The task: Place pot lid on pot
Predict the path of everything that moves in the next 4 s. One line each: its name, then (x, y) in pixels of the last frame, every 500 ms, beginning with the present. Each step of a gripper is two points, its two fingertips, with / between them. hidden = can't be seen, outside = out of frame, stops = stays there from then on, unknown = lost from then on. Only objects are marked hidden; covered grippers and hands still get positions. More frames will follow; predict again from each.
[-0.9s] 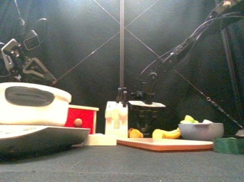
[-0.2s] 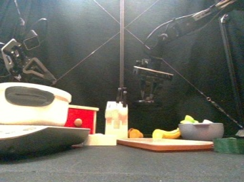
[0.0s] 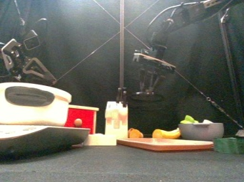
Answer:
black-rimmed glass pot lid: (146, 97) (125, 78) (71, 74) (50, 75) (33, 76) (33, 81) (32, 85) stops
robot's right gripper: (139, 90)/(149, 92) (121, 69)/(132, 78) (69, 58)/(83, 71) (35, 57)/(54, 69) (27, 59)/(47, 70) (28, 67)/(48, 76) (28, 72)/(48, 80) (27, 75)/(48, 83) (20, 68)/(49, 82)

